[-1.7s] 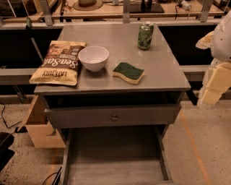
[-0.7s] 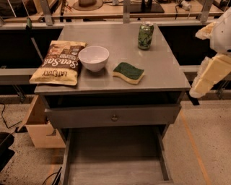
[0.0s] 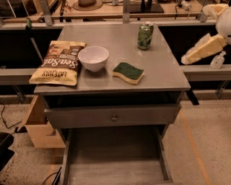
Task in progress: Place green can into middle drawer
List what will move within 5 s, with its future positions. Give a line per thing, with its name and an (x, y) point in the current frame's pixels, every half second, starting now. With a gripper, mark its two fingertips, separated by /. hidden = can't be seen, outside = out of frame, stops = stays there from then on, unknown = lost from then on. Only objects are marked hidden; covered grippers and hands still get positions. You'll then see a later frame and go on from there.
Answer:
robot gripper: (183, 61)/(204, 9) (176, 41)/(204, 2) (173, 35)/(203, 0) (162, 33)/(188, 0) (154, 33)/(179, 3) (146, 33)/(172, 9) (139, 34)/(165, 14) (135, 35)/(158, 20) (136, 32)/(149, 23) (137, 31)/(143, 24) (136, 31)/(143, 24)

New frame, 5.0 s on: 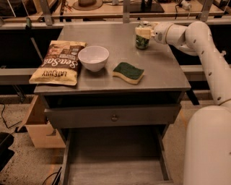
green soda can: (143, 35) (143, 33) (148, 34) (157, 41) (167, 60) (180, 67) (176, 87) (172, 112) (171, 132) (169, 133) (152, 138)
robot gripper: (136, 31)/(143, 24) (136, 29)/(143, 22) (140, 30)/(147, 21) (148, 38)/(156, 26) (157, 58)/(167, 43) (169, 66)/(182, 49) (164, 86)/(176, 69) (162, 112)/(173, 95) (161, 133)/(172, 117) (159, 134)/(169, 117) (144, 139)/(152, 124)

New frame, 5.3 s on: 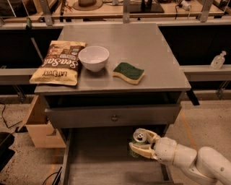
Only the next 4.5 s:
green soda can: (138, 144) (123, 148) (113, 150) (105, 151) (100, 154) (98, 155) (97, 156) (97, 157) (98, 157) (99, 157)
robot gripper: (130, 144)/(138, 130) (115, 149)/(122, 136) (106, 152)/(111, 138) (99, 155)/(103, 140) (93, 158)/(96, 143) (91, 161)/(94, 145) (90, 162)/(93, 146) (90, 164)/(94, 144) (92, 172)/(96, 139) (93, 178)/(98, 135)

